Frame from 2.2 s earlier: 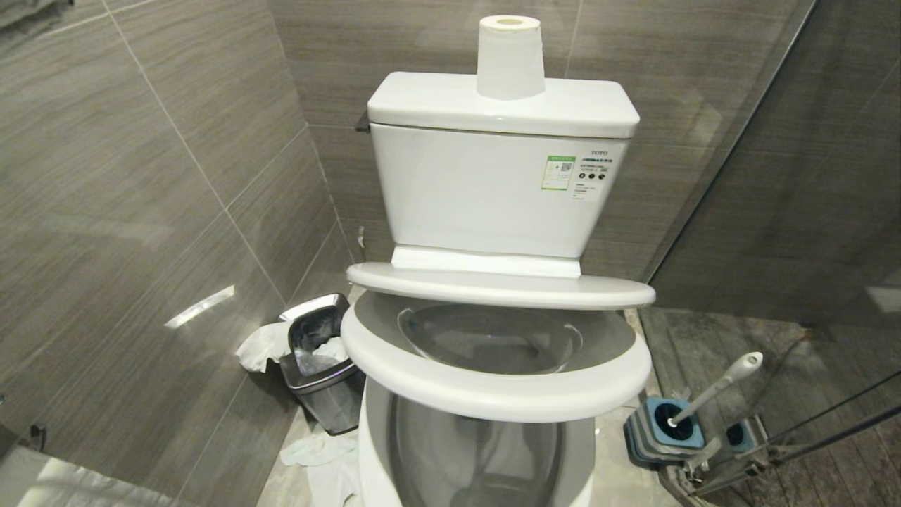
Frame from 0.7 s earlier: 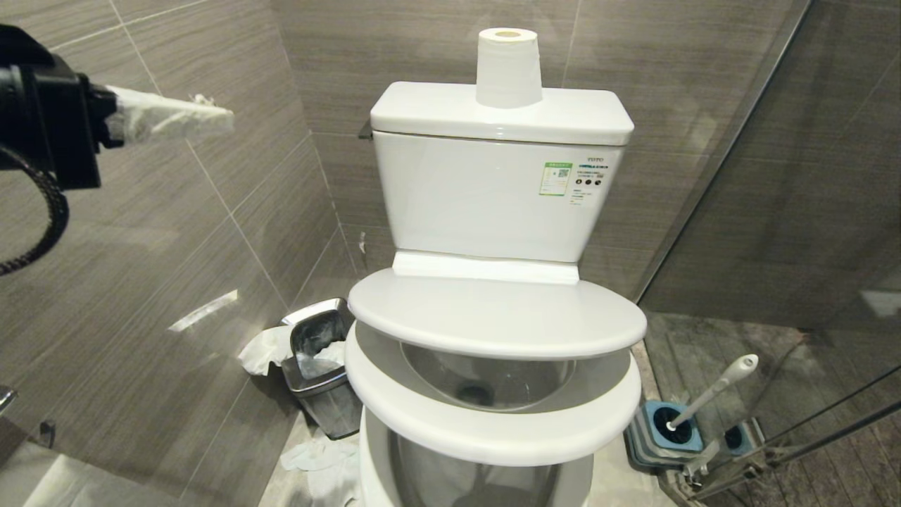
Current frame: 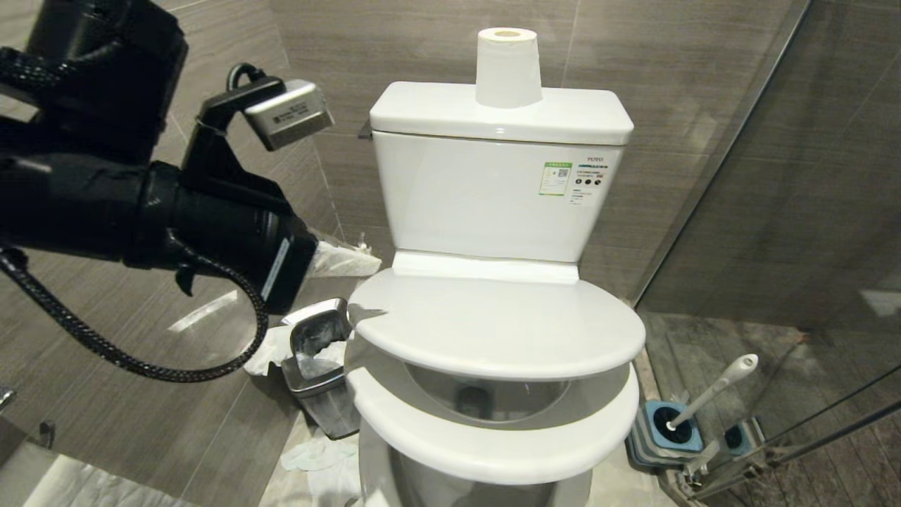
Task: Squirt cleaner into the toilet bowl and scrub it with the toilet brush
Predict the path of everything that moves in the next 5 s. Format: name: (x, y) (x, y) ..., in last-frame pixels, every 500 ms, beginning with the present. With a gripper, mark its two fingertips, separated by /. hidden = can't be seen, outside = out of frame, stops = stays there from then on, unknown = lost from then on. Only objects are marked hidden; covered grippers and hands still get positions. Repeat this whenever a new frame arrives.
white toilet lid: (497, 325) (496, 337) (494, 359) (491, 387) (488, 399) (485, 408) stops
white toilet seat ring: (491, 384) (491, 391) (490, 399) (489, 407) hidden hidden hidden hidden hidden hidden hidden
robot's left gripper: (372, 261)/(373, 263) (409, 302)/(410, 303) (425, 331)/(427, 332) (421, 356)/(423, 357) (414, 368)/(416, 369) (412, 364)/(414, 364) (420, 377)/(421, 377) (426, 393)/(428, 394) (427, 403)/(428, 404) (435, 414)/(436, 414) (438, 417)/(439, 417)

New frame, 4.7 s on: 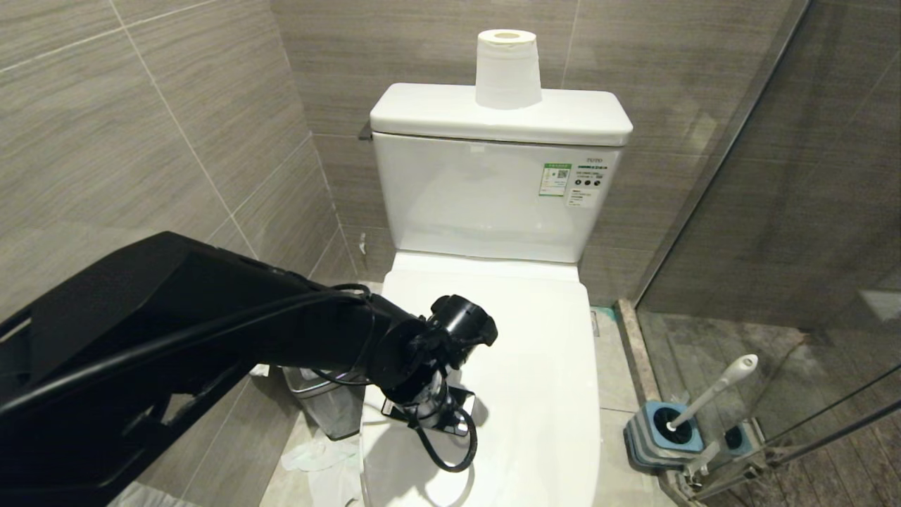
robot's left gripper: (437, 417)/(438, 418) (437, 397)/(439, 397) (413, 331)/(414, 332) (286, 249)/(288, 249) (15, 82)/(18, 82) outside stops

